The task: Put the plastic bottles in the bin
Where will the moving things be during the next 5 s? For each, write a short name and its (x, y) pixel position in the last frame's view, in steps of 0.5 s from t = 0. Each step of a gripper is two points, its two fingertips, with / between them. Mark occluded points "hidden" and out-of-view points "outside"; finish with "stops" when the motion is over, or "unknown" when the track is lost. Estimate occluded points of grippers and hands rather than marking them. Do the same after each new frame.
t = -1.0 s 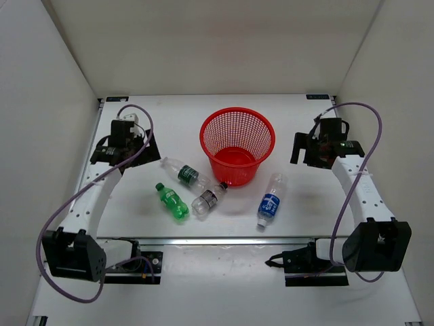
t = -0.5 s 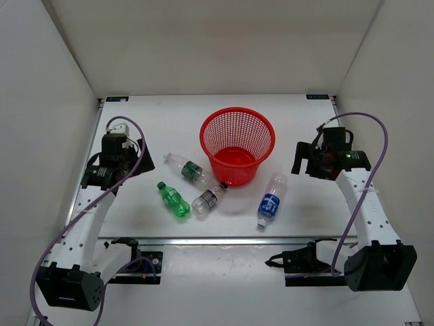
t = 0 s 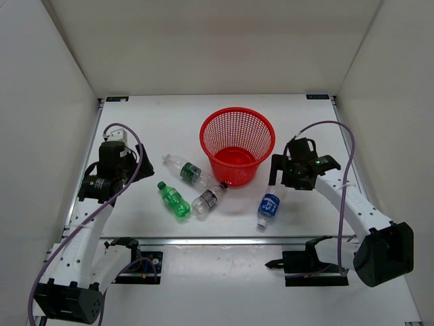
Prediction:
clear bottle with blue label: (271, 200) (276, 201) (290, 169) (266, 127) (237, 146) (236, 151) (233, 151) (233, 151) (236, 151) (241, 149) (241, 149)
green plastic bottle: (173, 201) (173, 201) (173, 201) (173, 201) (173, 201) (173, 201) (171, 205) (180, 138) (213, 129) (228, 158) (228, 158)
robot's left gripper: (128, 173)/(151, 166) (131, 177)/(154, 170) (131, 182)/(153, 175) (135, 188)/(156, 180) (143, 193)/(164, 186) (153, 194)/(173, 186) (159, 200)/(172, 195) (162, 129)/(178, 124) (211, 108)/(234, 108) (200, 101)/(225, 100) (136, 162)/(158, 155)
robot's right gripper: (271, 183)/(296, 187) (271, 196)/(287, 202) (298, 169)/(311, 175) (252, 97)/(269, 95) (235, 103)/(265, 95) (278, 123)/(309, 123) (311, 137)/(341, 144) (307, 152)/(336, 158) (295, 163)/(323, 167) (270, 176)/(297, 173) (236, 211)/(259, 200)

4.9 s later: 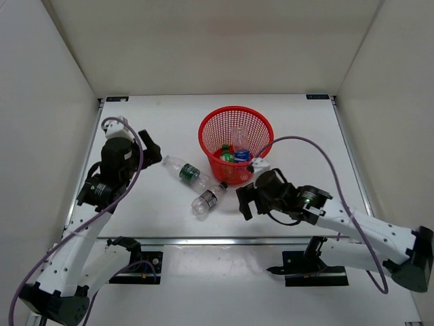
clear bottle with black cap: (209, 199) (209, 199) hidden hidden hidden (250, 101) (240, 130) (231, 149) stops
clear bottle with green label: (188, 171) (188, 171) (188, 170) (189, 166) (192, 163) (196, 162) (197, 162) (197, 162) (201, 146) (213, 100) (229, 102)
robot's left gripper: (136, 155)/(159, 147) (134, 181)/(156, 173) (139, 191)/(160, 185) (138, 192)/(160, 187) (138, 189)/(161, 184) (153, 190)/(174, 183) (169, 174)/(189, 167) (181, 159)/(201, 153) (186, 158)/(197, 155) (177, 105)/(191, 100) (221, 91)/(245, 91)
robot's right gripper: (241, 208)/(263, 196) (199, 197)/(225, 194) (189, 195)/(214, 194) (205, 204)/(227, 206) (204, 208)/(219, 208) (218, 129)/(232, 127) (240, 121)/(262, 120) (270, 101)/(297, 100) (320, 118)/(349, 125) (327, 123)/(357, 132) (331, 129)/(361, 140)

